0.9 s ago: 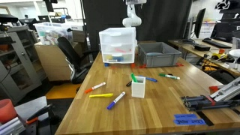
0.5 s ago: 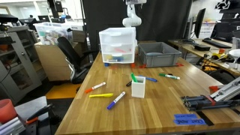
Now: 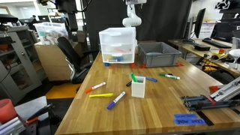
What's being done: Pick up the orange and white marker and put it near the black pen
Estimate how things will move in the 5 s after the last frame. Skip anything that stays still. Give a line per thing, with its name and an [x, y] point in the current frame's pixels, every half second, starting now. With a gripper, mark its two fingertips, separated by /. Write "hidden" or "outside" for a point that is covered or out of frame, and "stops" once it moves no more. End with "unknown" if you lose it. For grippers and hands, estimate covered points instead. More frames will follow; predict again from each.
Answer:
orange and white marker: [95, 88] [95, 88] [95, 88] [95, 88] [95, 88] [95, 88] [95, 88] [96, 87] [98, 85] [106, 72] [114, 70]
gripper: [77, 41]/[73, 39] [78, 50]/[76, 48] [83, 60]/[81, 56] [92, 78]/[89, 72] [91, 84]/[88, 78] [92, 89]/[88, 82] [93, 91]/[90, 85] [94, 89]/[93, 87] [97, 86]/[96, 85] [105, 73]/[104, 72] [113, 72]/[112, 71]

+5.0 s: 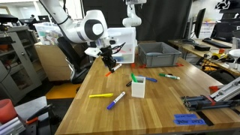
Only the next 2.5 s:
orange and white marker: [114, 70] [118, 74] [123, 78] [126, 81] stops
gripper: [113, 72]/[112, 71] [121, 76]/[119, 76] [125, 81]/[123, 81] [128, 77]/[122, 76] [122, 65]/[111, 65] [117, 66]/[106, 65]

